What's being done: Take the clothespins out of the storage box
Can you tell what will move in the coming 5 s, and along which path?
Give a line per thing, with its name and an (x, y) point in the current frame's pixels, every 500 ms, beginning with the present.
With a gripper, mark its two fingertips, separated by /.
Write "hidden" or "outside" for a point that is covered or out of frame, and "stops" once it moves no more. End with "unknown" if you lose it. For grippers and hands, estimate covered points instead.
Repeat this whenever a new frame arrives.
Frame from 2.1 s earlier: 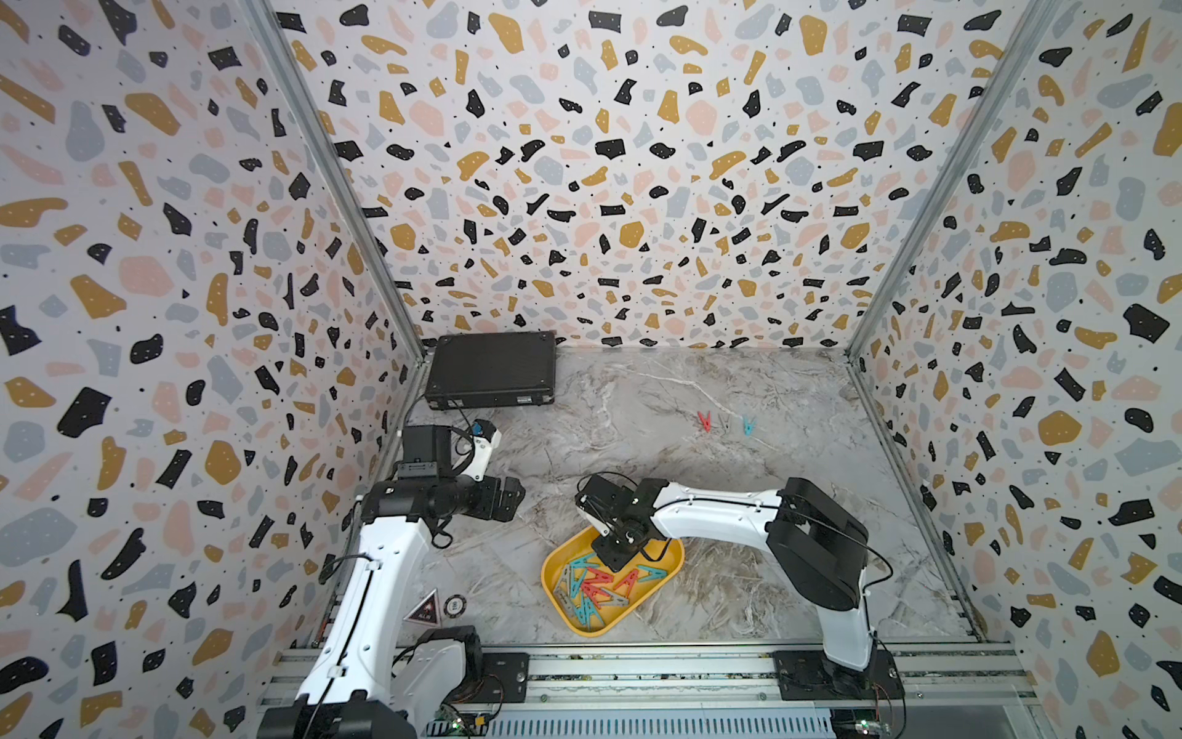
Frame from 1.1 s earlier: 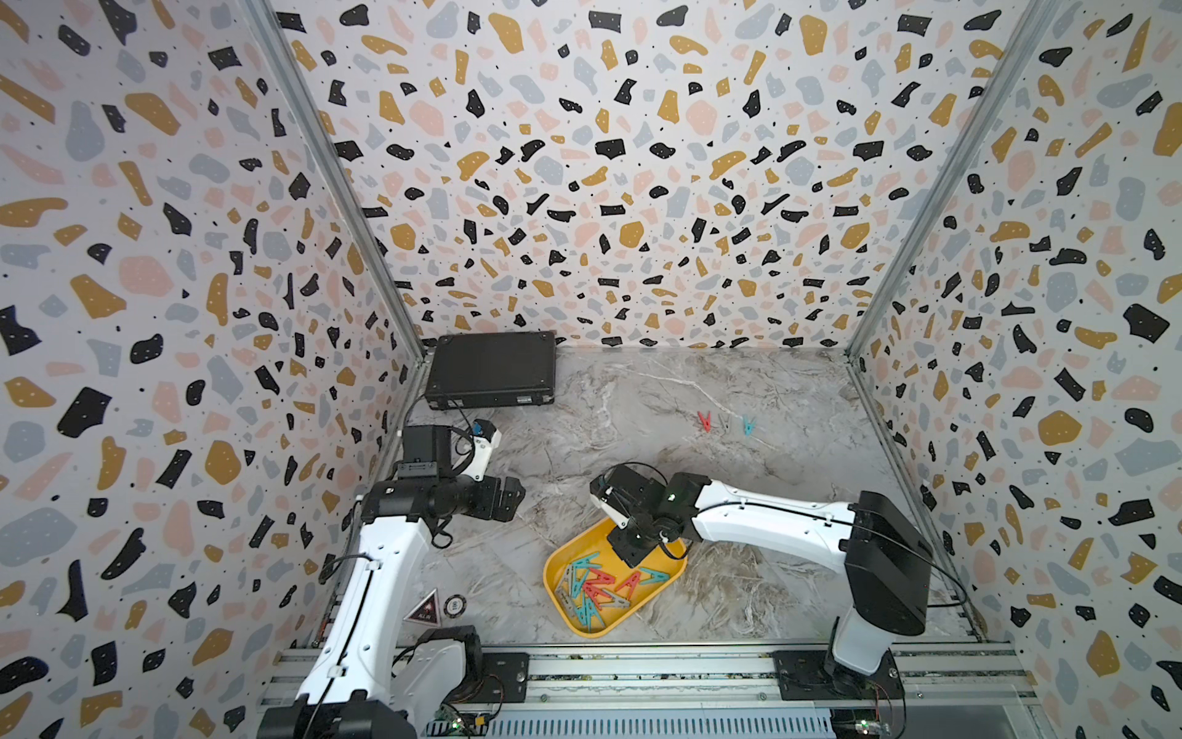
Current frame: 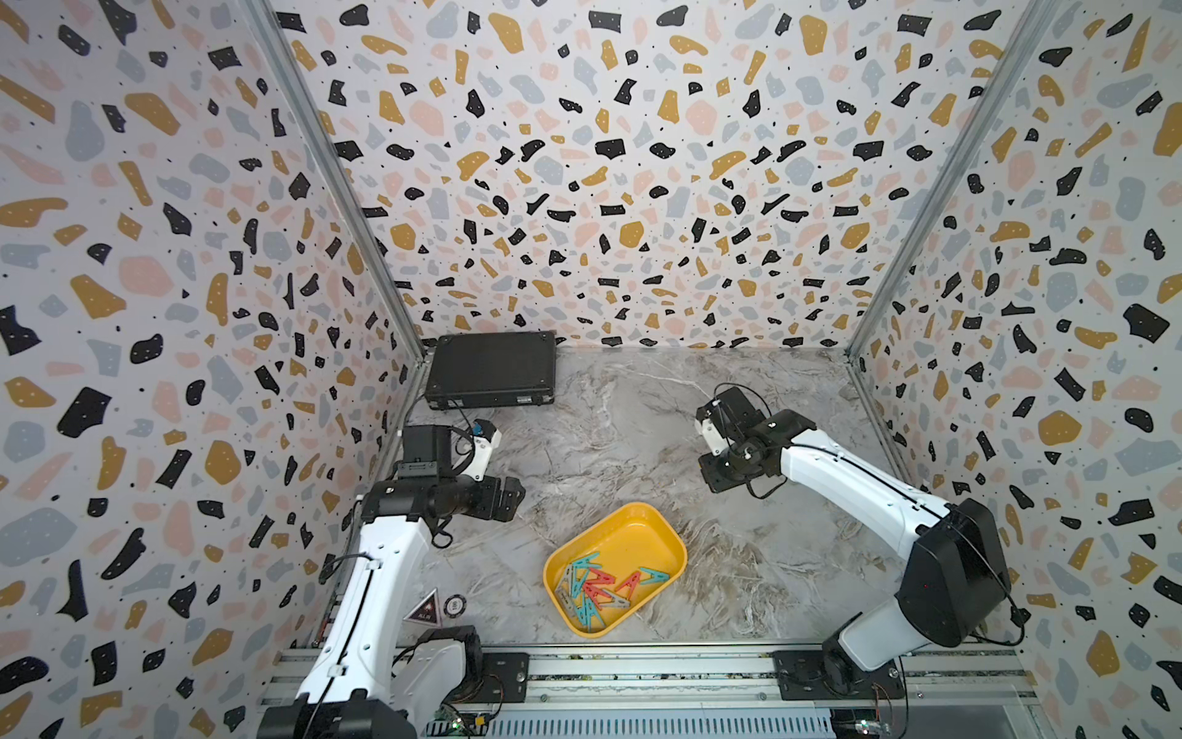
yellow clothespin: hidden (759, 464) (769, 441) (772, 429) (770, 427) (770, 427) (770, 427) hidden (770, 427) stops
right gripper: (711, 484)/(720, 491) (754, 462)/(765, 464) (765, 439)/(775, 441) (769, 428)/(778, 430) (765, 426)/(777, 429) (765, 419)/(781, 423) (772, 399)/(788, 404) (705, 465)/(720, 475) (650, 531)/(666, 542) (615, 571)/(630, 583) (601, 580)/(615, 591)

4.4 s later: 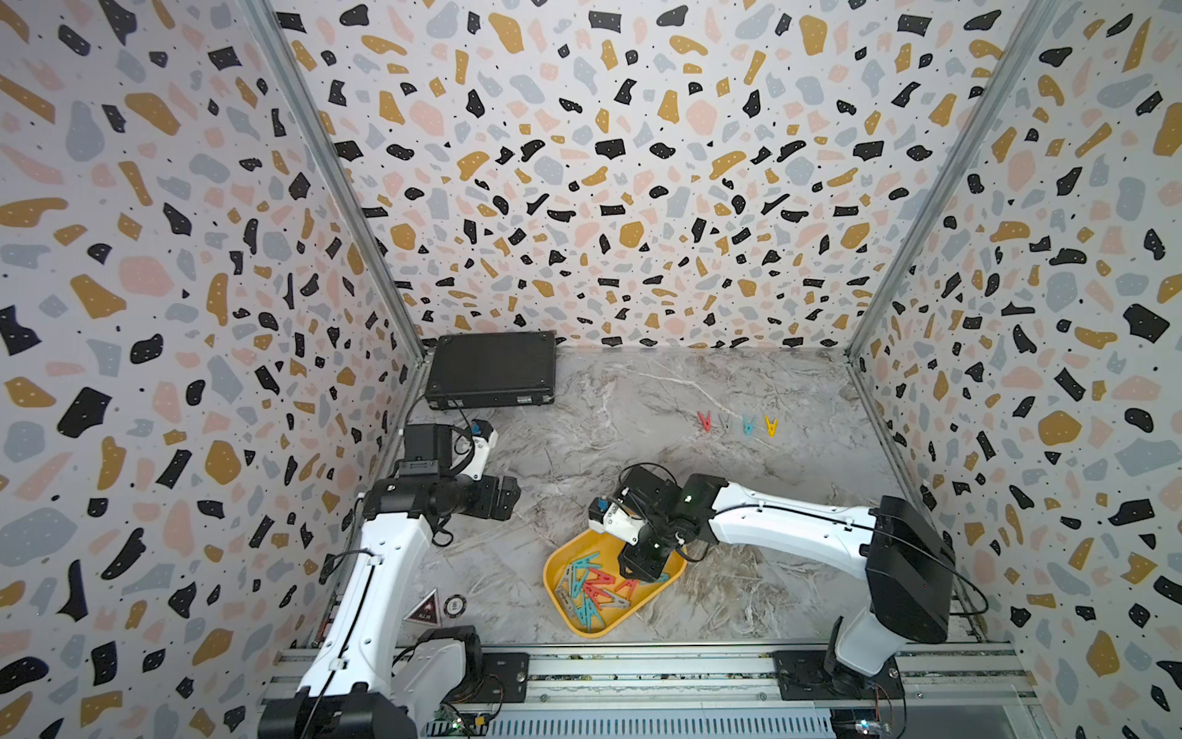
red clothespin: (598, 578) (598, 578) (598, 578) (598, 578) (598, 579) (598, 580) (598, 579) (612, 544) (665, 497) (718, 467) hidden
right gripper: (621, 567)/(635, 578) (602, 582)/(617, 593) (598, 576)/(611, 587) (598, 575)/(611, 586) (598, 576)/(608, 586) (598, 576)/(606, 586) (602, 573)/(609, 582) (619, 541)/(625, 551) (671, 495)/(677, 505) (732, 460)/(738, 469) (768, 441)/(776, 448)

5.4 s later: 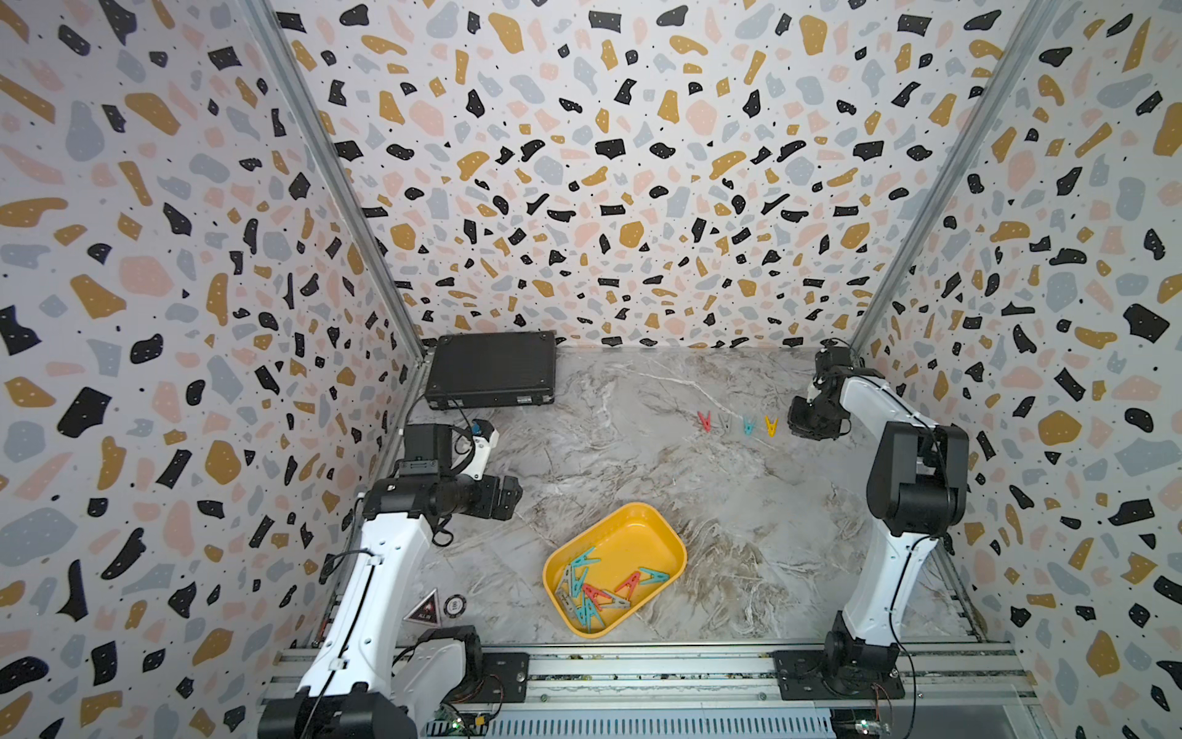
right gripper: (794, 427)/(803, 432) (793, 427)/(803, 432) (791, 427)/(803, 431) (794, 410)/(809, 418) (734, 451)/(749, 460) (674, 492)/(689, 503) (627, 550)/(640, 560) (596, 572)/(607, 584) (587, 562)/(598, 575) (584, 560)/(592, 570) (584, 559)/(592, 566)

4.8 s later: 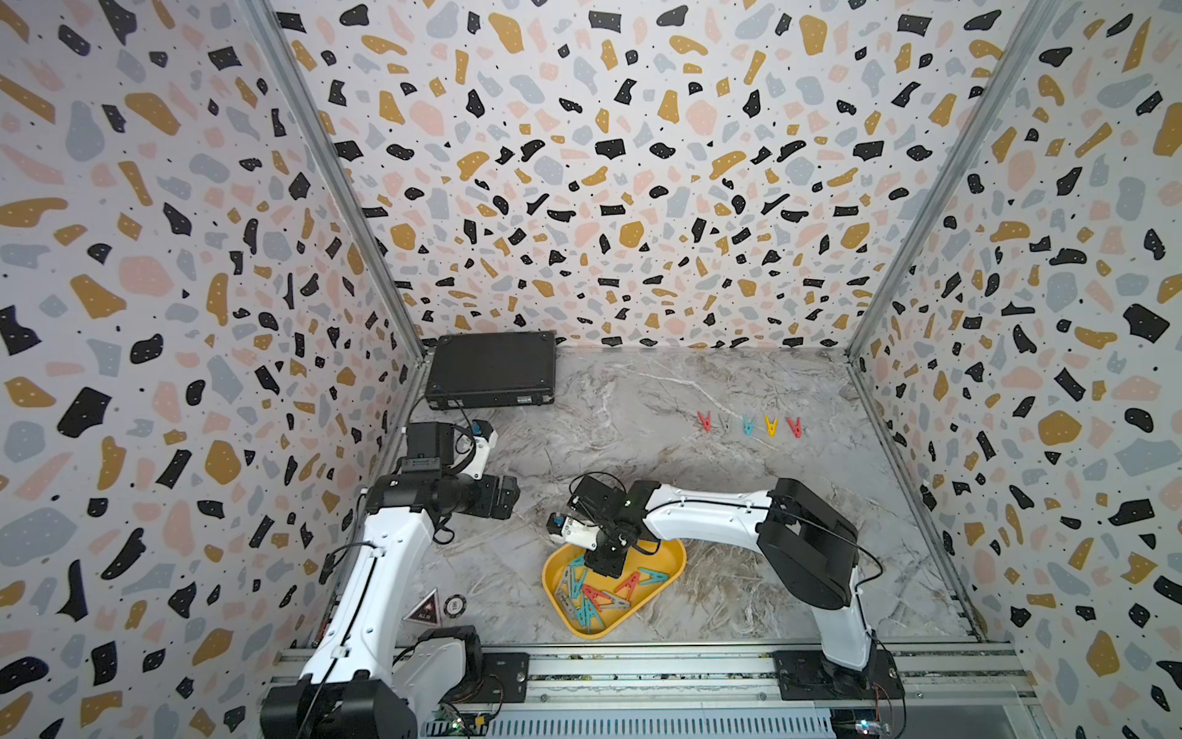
teal clothespin: (584, 562) (584, 556) (597, 541) (661, 460) hidden hidden hidden hidden (709, 454) hidden (709, 454)
right gripper: (584, 560)/(591, 567) (585, 556)/(593, 563) (602, 541)/(608, 549) (661, 464)/(667, 471) (700, 459)/(707, 466) (704, 459)/(713, 465) (703, 453)/(713, 458) (700, 451)/(714, 459) (694, 444)/(708, 454) (650, 496)/(663, 508) (605, 566)/(618, 578)

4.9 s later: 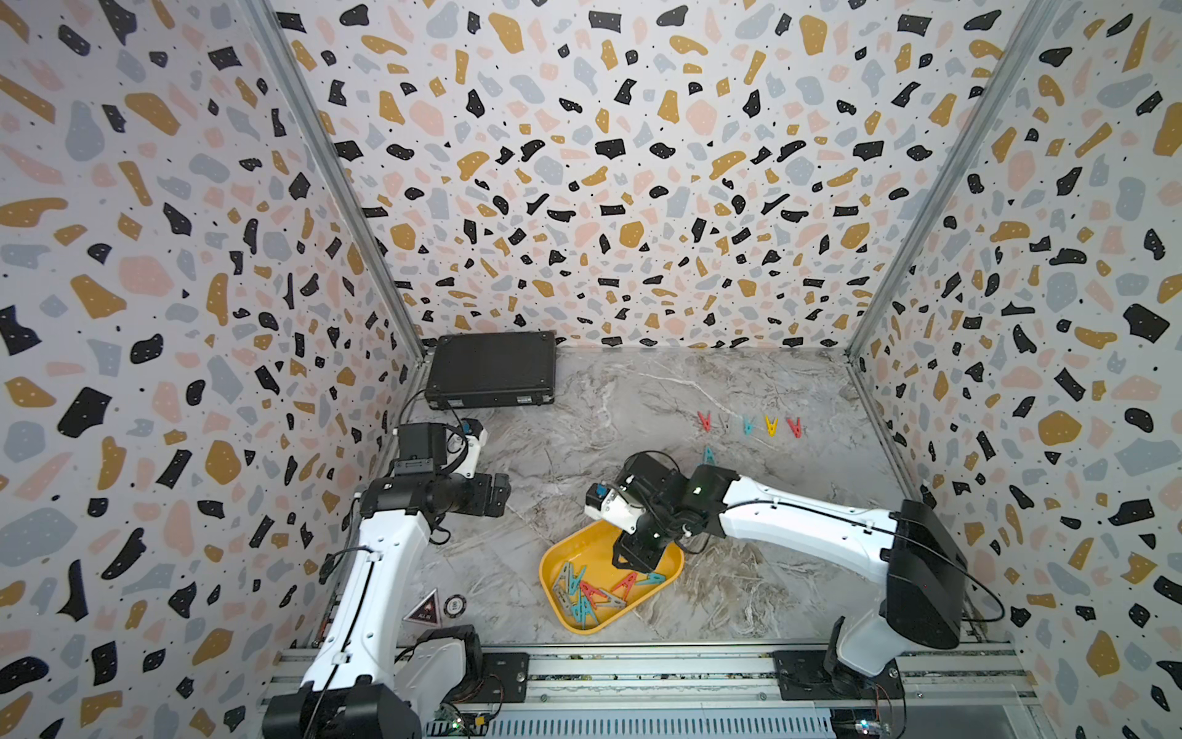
right gripper: (613, 556)/(626, 567) (582, 593)/(597, 606) (583, 588)/(600, 601) (584, 582)/(603, 597) (586, 578)/(606, 593) (588, 573)/(608, 588) (589, 561)/(607, 577) stops

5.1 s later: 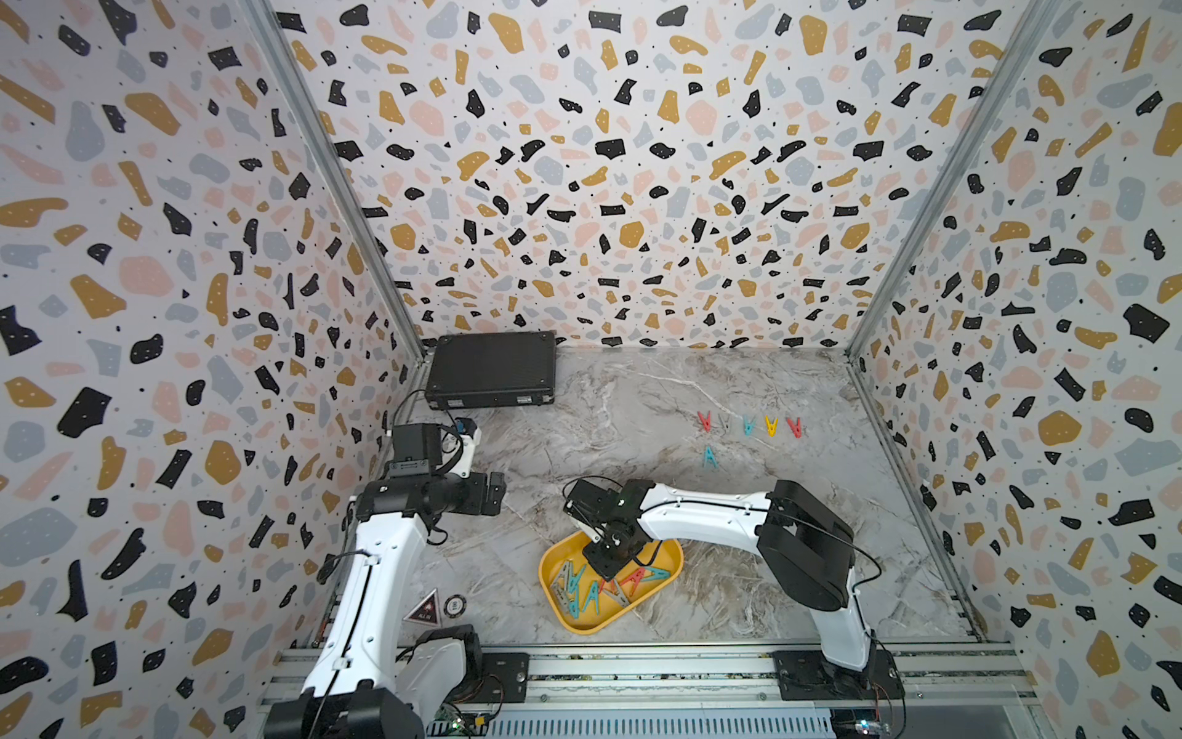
red clothespin: (608, 586) (608, 586) (611, 584) (615, 585) (617, 586) (617, 586) (617, 586) (615, 586) (617, 575) (655, 531) (718, 494)
right gripper: (591, 563)/(608, 578) (595, 563)/(609, 576) (599, 567)/(616, 575) (599, 567)/(616, 576) (600, 570)/(617, 577) (603, 575)/(619, 578) (605, 578)/(618, 578) (607, 577)/(617, 577) (608, 566)/(617, 566) (649, 522)/(658, 522) (713, 485)/(722, 485)

